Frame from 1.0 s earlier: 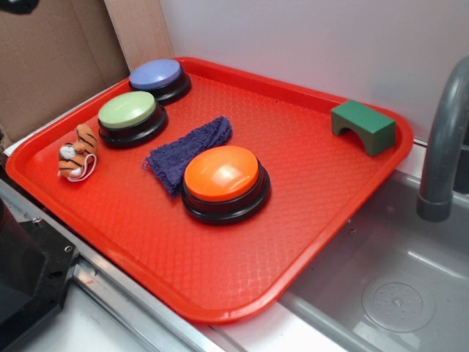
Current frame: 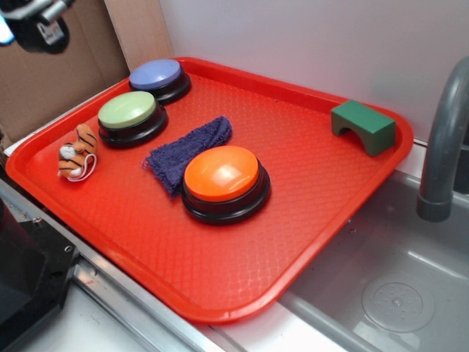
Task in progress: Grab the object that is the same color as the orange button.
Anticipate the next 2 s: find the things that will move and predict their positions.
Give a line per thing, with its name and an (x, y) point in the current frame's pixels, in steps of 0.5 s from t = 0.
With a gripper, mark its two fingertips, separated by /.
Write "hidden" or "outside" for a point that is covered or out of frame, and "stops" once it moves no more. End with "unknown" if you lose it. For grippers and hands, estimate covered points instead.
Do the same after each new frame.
small orange tiger plush: (78, 153) (78, 153) (73, 161) (71, 165) (64, 170)
robot's right gripper: (14, 46)/(59, 52) (55, 120)/(104, 120) (72, 159)/(119, 162) (73, 169)/(112, 171) (71, 146)/(98, 150)

